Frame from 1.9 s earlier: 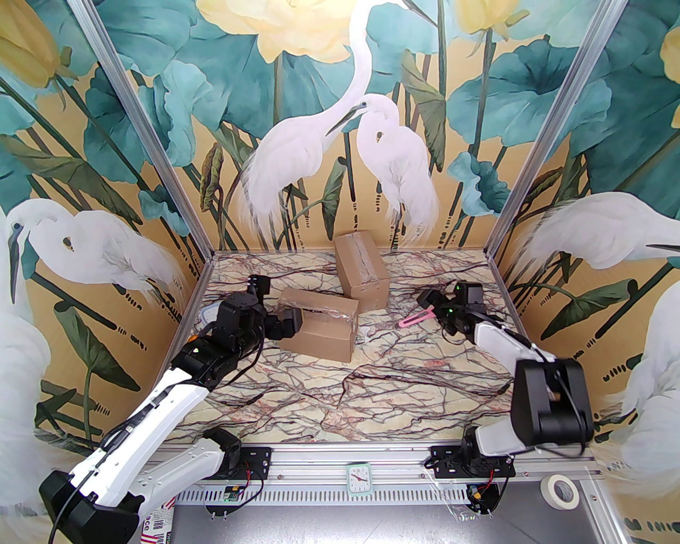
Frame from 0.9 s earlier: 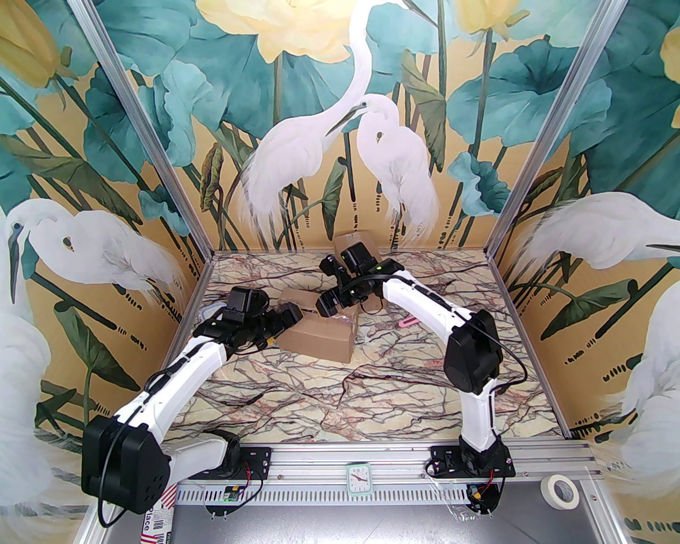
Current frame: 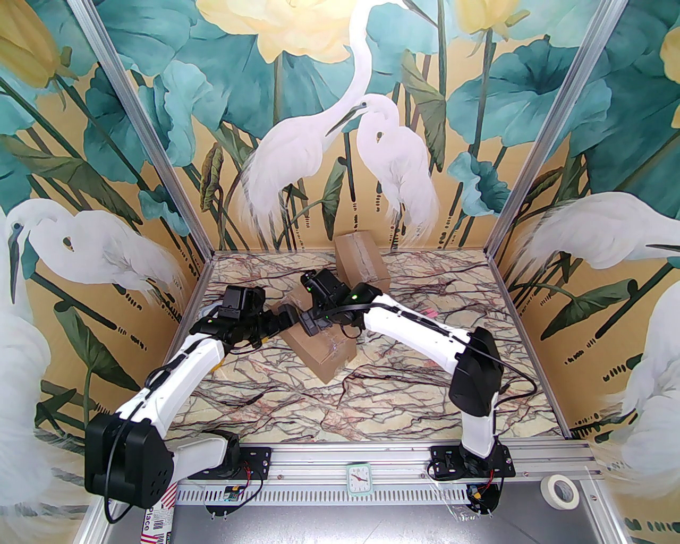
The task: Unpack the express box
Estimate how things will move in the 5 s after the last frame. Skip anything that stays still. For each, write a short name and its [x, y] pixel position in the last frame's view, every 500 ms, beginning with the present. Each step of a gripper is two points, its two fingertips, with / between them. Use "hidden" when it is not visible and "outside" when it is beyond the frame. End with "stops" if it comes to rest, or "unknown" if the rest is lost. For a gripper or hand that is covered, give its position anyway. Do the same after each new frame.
left gripper: [299, 311]/[300, 318] [301, 313]/[302, 320] [302, 313]/[304, 319] [304, 312]/[306, 317] [304, 311]/[305, 317] [300, 296]/[301, 304] [306, 285]/[285, 310] [303, 292]/[278, 320] [300, 293]/[272, 325] [304, 290]/[275, 322] [304, 296]/[277, 324]
right gripper: [304, 323]/[307, 328] [310, 323]/[314, 327] [309, 319]/[314, 323] [316, 310]/[320, 313] [328, 289]/[332, 293] [326, 285]/[330, 289] [325, 291]/[329, 295] [321, 292]/[325, 297] stops

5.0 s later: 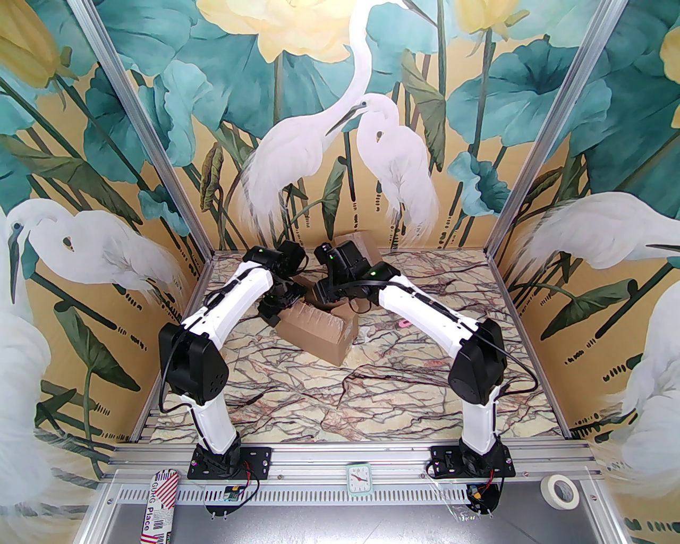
brown cardboard box: [316, 321] [318, 321] [320, 321] [324, 323] [332, 333] [333, 338] stops
grey and white plush toy: hidden hidden hidden [322, 319] [327, 328] [328, 332] [328, 334] [328, 334] [327, 334] [326, 329] [319, 316]
left gripper: [304, 296]/[277, 324] [300, 296]/[281, 316] [297, 296]/[285, 309] [296, 295]/[290, 302] [296, 300]/[294, 306] [296, 302]/[294, 307] [295, 302]/[294, 307] [295, 303]/[294, 308] [293, 303]/[292, 308] stops
right gripper: [318, 294]/[322, 299] [320, 287]/[324, 292] [322, 280]/[325, 285] [307, 284]/[311, 290] [309, 301]/[314, 305] [317, 310]/[329, 310] [314, 325]/[335, 322] [314, 326]/[334, 322] [314, 324]/[329, 321] [316, 320]/[327, 316] [312, 304]/[321, 298]

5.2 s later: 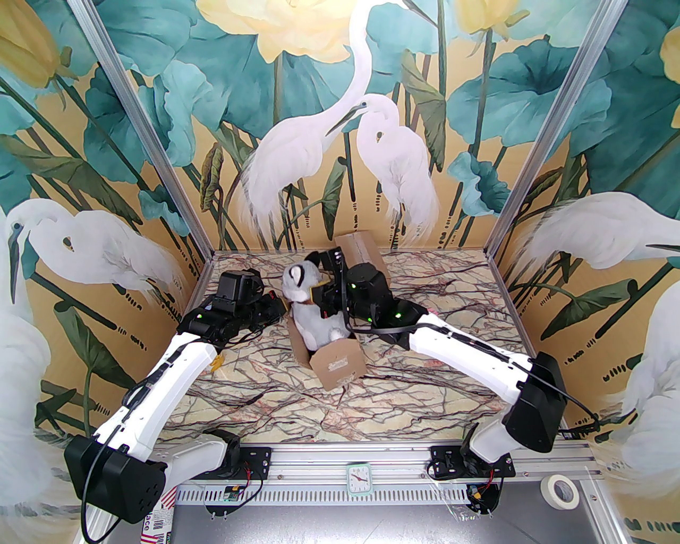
brown cardboard box: [326, 341] [313, 336] [288, 318] [276, 307] [265, 302] [258, 302] stops
grey and white plush toy: [316, 308] [308, 266] [343, 264] [341, 306] [323, 316] [316, 318] stops
left gripper: [288, 303]/[287, 308] [280, 299]/[279, 304] [261, 276]/[260, 281] [255, 262]/[254, 267] [252, 253]/[250, 259] [255, 248]/[250, 257] [254, 235]/[248, 244] [293, 235]/[287, 244] [352, 245]/[348, 253] [366, 254]/[364, 260] [369, 268]/[368, 273]
right gripper: [309, 295]/[318, 287] [310, 253]/[320, 244] [343, 251]/[351, 244] [331, 285]/[337, 279] [309, 293]/[317, 288] [295, 292]/[308, 288] [297, 283]/[312, 277] [341, 272]/[349, 265] [383, 264]/[387, 259] [375, 264]/[377, 259] [375, 275]/[377, 271]

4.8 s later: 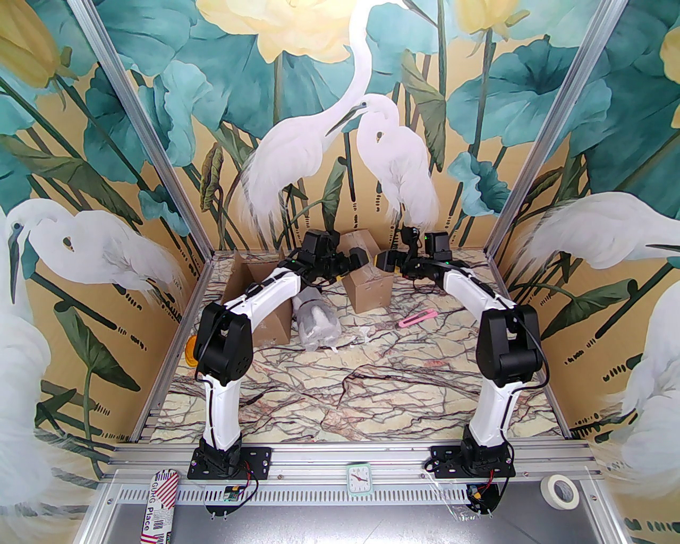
brown cardboard box: [364, 271] [368, 287] [371, 299] [374, 298] [375, 298] [380, 307] [384, 311] stops
left gripper: [368, 255]/[367, 260] [371, 287]/[370, 292] [373, 309]/[373, 315] [373, 304]/[372, 309] [376, 307]/[375, 312] [386, 323]/[385, 328] [384, 323]/[382, 327] [368, 311]/[367, 316] [360, 320]/[359, 324] [356, 321]/[355, 325] [354, 322]/[353, 326]
right gripper: [375, 262]/[377, 258] [376, 294]/[377, 289] [377, 315]/[379, 309] [384, 299]/[386, 295] [379, 291]/[381, 287] [382, 294]/[384, 290] [403, 292]/[408, 287] [424, 303]/[438, 313] [421, 305]/[438, 321] [417, 308]/[432, 322] [414, 310]/[428, 322]

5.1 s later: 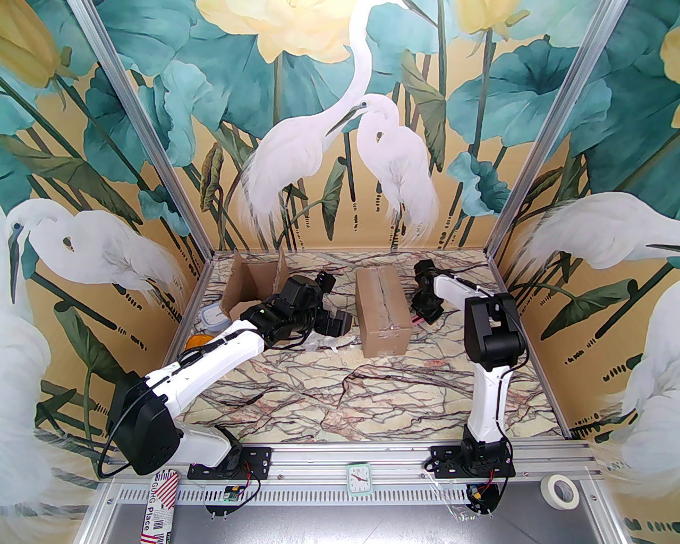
pink utility knife: [420, 318] [420, 318] [421, 318] [421, 318] [422, 318] [430, 310] [438, 303] [433, 282] [427, 271] [420, 274] [419, 275]
left gripper: [354, 322]/[353, 326] [352, 320]/[351, 325] [353, 316]/[352, 320] [361, 308]/[360, 312] [360, 316]/[359, 320] [368, 311]/[367, 316] [376, 306]/[375, 311] [420, 298]/[416, 305] [421, 292]/[416, 303] [417, 289]/[412, 299] [413, 289]/[408, 297]
right gripper: [414, 310]/[428, 322] [414, 310]/[428, 322] [422, 307]/[435, 320] [421, 303]/[436, 318] [415, 311]/[430, 324] [426, 305]/[436, 314] [436, 299]/[441, 304] [430, 279]/[435, 284] [419, 274]/[423, 279] [411, 275]/[415, 279] [407, 276]/[412, 279]

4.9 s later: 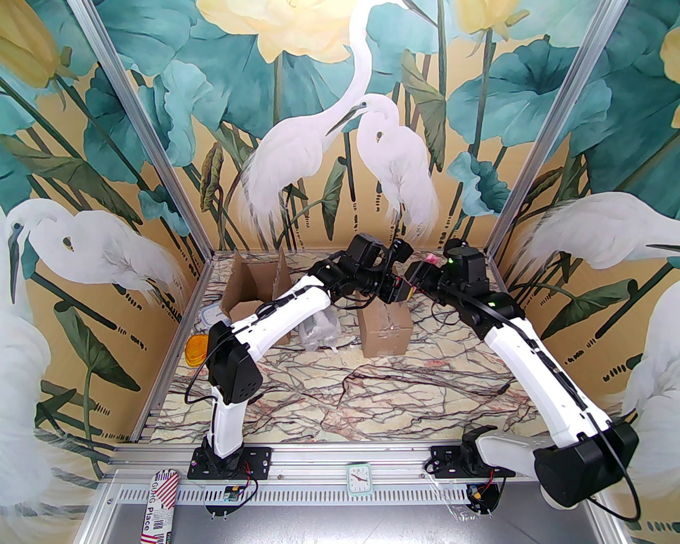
brown cardboard box: [384, 311] [384, 311] [384, 311] [384, 311] [384, 311] [384, 311] [386, 314] [390, 320] [393, 326] [385, 325] [384, 326]
pink utility knife: [420, 275] [418, 276] [423, 282] [425, 285] [429, 287] [435, 283] [421, 290] [427, 285] [431, 274] [403, 275] [403, 264]
left gripper: [414, 289]/[409, 298] [409, 288]/[405, 294] [410, 291]/[408, 299] [402, 289]/[407, 304] [382, 284]/[398, 305] [371, 292]/[375, 301] [385, 311]/[384, 315] [384, 304]/[383, 309] [379, 285]/[378, 290] [372, 282]/[371, 286] [356, 280]/[355, 285]
right gripper: [407, 275]/[411, 279] [409, 280]/[413, 277] [409, 286]/[413, 283] [409, 286]/[413, 283] [412, 287]/[416, 284] [428, 285]/[433, 283] [415, 295]/[421, 293] [420, 288]/[426, 286] [425, 277]/[430, 275] [397, 278]/[402, 275] [396, 266]/[401, 264]

